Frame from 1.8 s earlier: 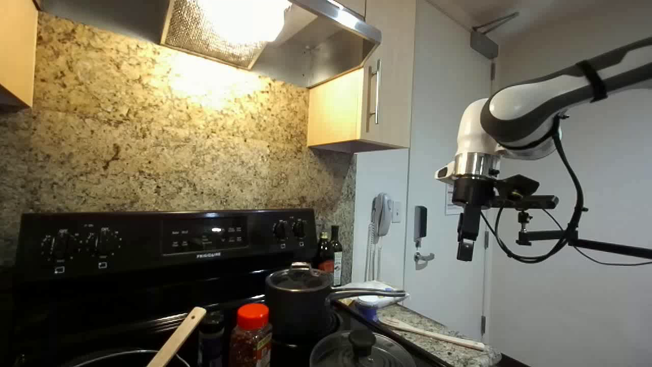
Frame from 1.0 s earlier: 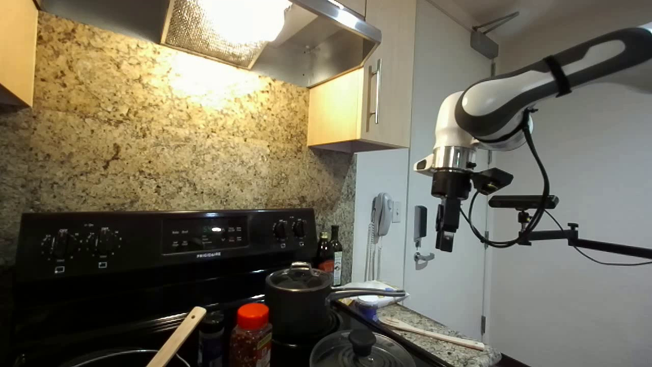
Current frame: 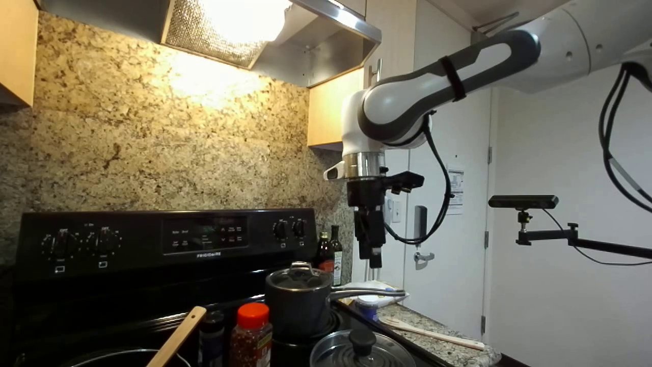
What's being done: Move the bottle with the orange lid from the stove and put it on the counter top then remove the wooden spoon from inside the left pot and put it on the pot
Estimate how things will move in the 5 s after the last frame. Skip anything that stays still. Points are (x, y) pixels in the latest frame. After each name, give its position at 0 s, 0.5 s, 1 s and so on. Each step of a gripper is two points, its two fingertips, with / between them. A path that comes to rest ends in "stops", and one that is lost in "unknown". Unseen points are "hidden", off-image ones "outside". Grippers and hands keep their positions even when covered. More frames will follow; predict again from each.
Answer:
spice bottle with orange lid: (251, 349) (251, 349) (251, 349) (251, 349) (251, 349) (251, 349) (251, 349) (265, 339) (297, 318) (346, 306) (390, 291)
gripper: (367, 259)/(376, 267) (365, 259)/(374, 267) (345, 275)/(342, 288) (323, 280)/(303, 293) (281, 300)/(256, 318) (265, 304)/(239, 322) (259, 315)/(242, 327) (264, 309)/(248, 321) (299, 281)/(286, 290) (345, 266)/(332, 270) (408, 262)/(396, 263)

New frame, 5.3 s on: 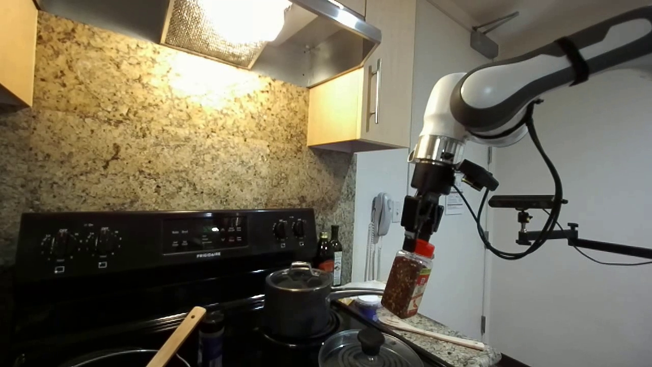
spice bottle with orange lid: (409, 279) (409, 282) (437, 261) (452, 259) (444, 270) (439, 277) (439, 285) (438, 302) (437, 318) (437, 325) (437, 325)
gripper: (420, 251)/(409, 252) (420, 252)/(410, 254) (446, 235)/(432, 236) (468, 234)/(452, 233) (452, 250)/(438, 251) (449, 255)/(435, 257) (449, 262)/(435, 264) (448, 292)/(435, 296) (441, 301)/(431, 307) (443, 297)/(430, 304) (440, 279)/(427, 286)

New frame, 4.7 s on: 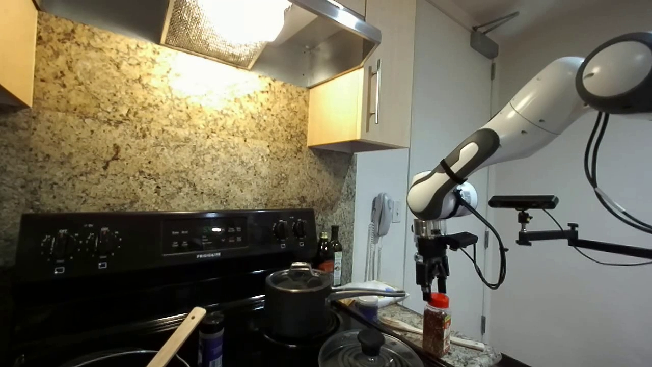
gripper: (442, 292)/(429, 300) (438, 262)/(425, 269) (415, 252)/(408, 262) (415, 253)/(408, 263) (395, 226)/(393, 239) (336, 219)/(340, 233) (299, 228)/(311, 242) (288, 225)/(303, 239) (244, 237)/(268, 251) (197, 272)/(233, 282) (189, 302)/(236, 300)

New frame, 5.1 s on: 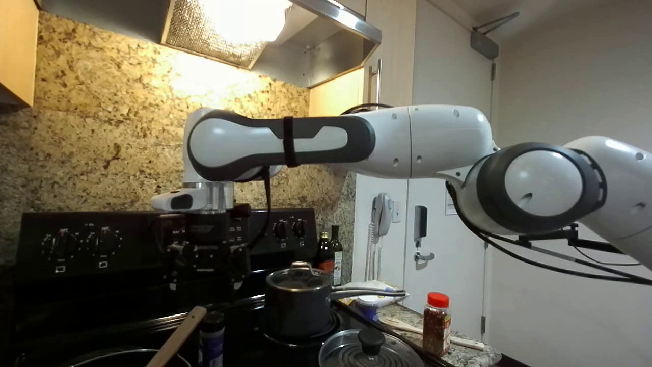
wooden spoon: (159, 361) (159, 361) (159, 361) (159, 361) (150, 360) (149, 360) (149, 360) (143, 359) (137, 358) (130, 354) (120, 336)
gripper: (184, 302)/(232, 302) (175, 304)/(221, 308) (172, 311)/(217, 315) (167, 313)/(207, 320) (176, 320)/(195, 325) (177, 318)/(198, 323) (165, 308)/(205, 318) (162, 311)/(194, 320) (171, 318)/(184, 322) (175, 305)/(187, 308) (177, 280)/(188, 284)

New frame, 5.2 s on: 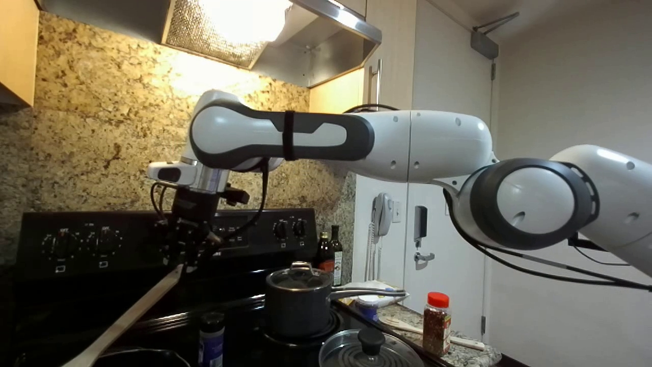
wooden spoon: (116, 328) (105, 329) (129, 362) (149, 364) (169, 366) stops
gripper: (172, 278)/(184, 282) (163, 282)/(175, 286) (168, 319)/(183, 322) (177, 339)/(192, 340) (173, 345)/(199, 345) (169, 325)/(216, 326) (193, 262)/(235, 268) (208, 235)/(244, 244) (208, 232)/(241, 243) (216, 224)/(237, 239) (211, 215)/(227, 233)

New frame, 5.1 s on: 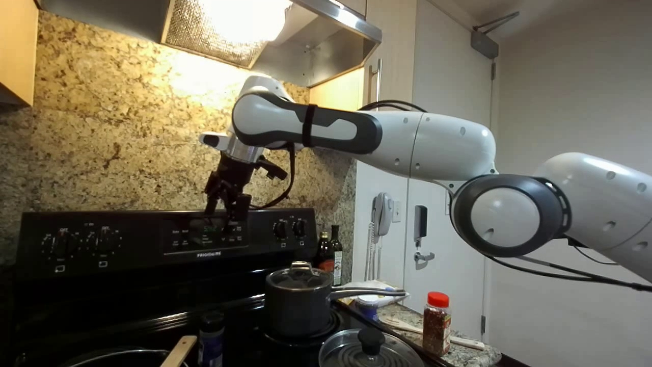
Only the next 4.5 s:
gripper: (211, 215)/(227, 233) (227, 215)/(233, 232) (235, 231)/(238, 246) (238, 230)/(241, 245) (242, 221)/(234, 236) (246, 237)/(225, 248) (235, 231)/(207, 238) (234, 230)/(207, 237) (244, 258)/(217, 269) (248, 279)/(219, 290)

